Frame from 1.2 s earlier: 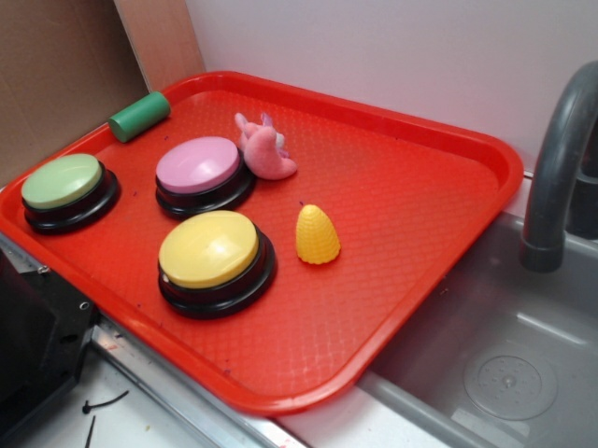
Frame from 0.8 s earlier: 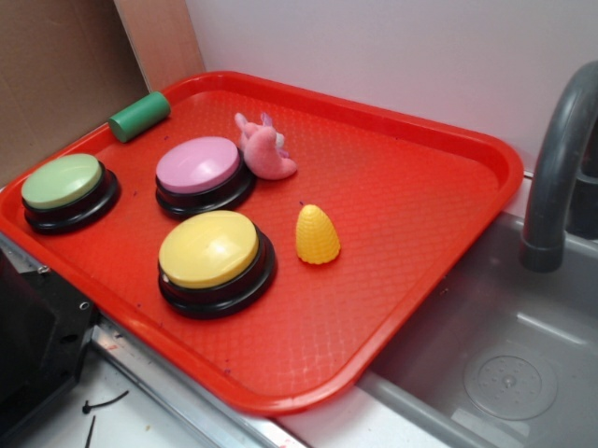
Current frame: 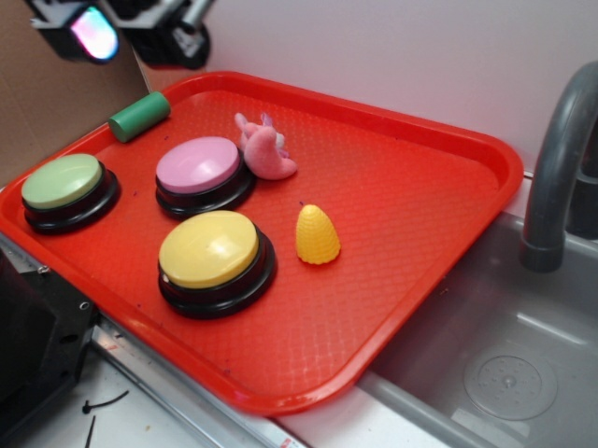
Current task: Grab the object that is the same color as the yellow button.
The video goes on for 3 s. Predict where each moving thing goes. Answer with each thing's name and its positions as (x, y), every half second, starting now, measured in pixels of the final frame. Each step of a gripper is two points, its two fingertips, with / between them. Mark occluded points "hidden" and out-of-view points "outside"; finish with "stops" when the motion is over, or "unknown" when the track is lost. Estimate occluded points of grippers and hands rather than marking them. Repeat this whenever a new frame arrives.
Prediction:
yellow toy corn: (318, 236) (318, 236) (318, 236) (318, 238) (320, 243) (306, 165) (269, 36)
robot's right gripper: (130, 65)/(202, 66) (244, 122)/(311, 139) (298, 178)/(352, 208) (313, 222)/(359, 262) (317, 233)/(351, 261) (300, 177)/(341, 197) (257, 47)/(308, 44)

